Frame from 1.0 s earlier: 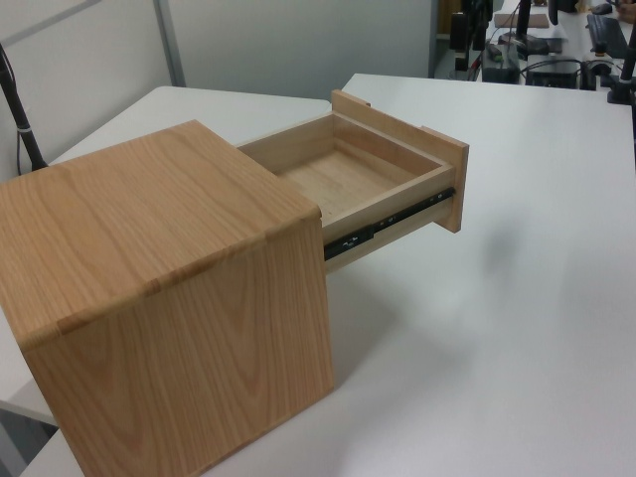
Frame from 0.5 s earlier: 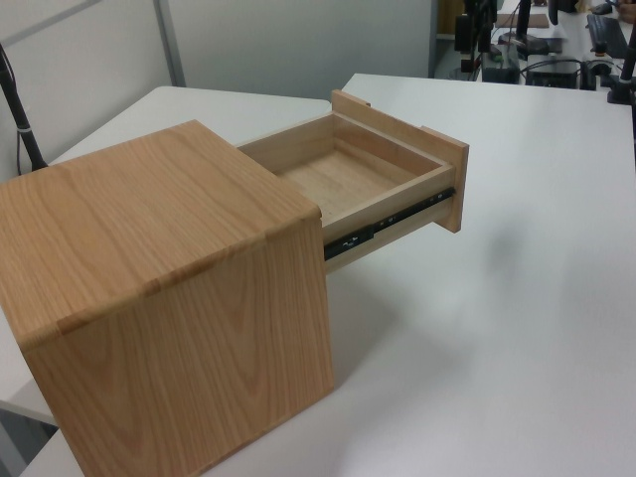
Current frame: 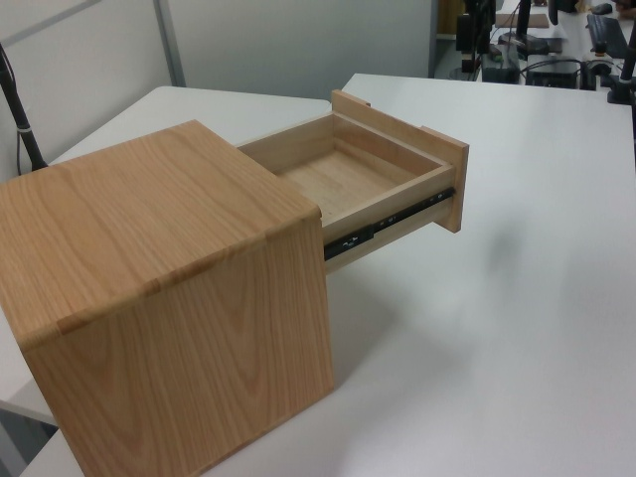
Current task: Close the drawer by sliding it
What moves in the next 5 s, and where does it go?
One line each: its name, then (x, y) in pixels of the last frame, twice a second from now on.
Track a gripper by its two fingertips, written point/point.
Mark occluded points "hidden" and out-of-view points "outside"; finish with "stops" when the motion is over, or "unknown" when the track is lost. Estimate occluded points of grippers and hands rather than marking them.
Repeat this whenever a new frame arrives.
wooden drawer: (352, 180) (352, 180) (352, 180) (352, 180) (350, 181) (327, 191) (278, 211) (235, 229) hidden hidden hidden
gripper: (482, 56)/(468, 74) (476, 61)/(473, 76) (478, 80)/(481, 82) (459, 112)/(460, 113) (426, 139)/(427, 140) (390, 156)/(391, 156) (343, 177)/(344, 177) (296, 208)/(296, 208) (274, 240)/(274, 241) (273, 241)/(273, 241) (340, 209)/(341, 210)

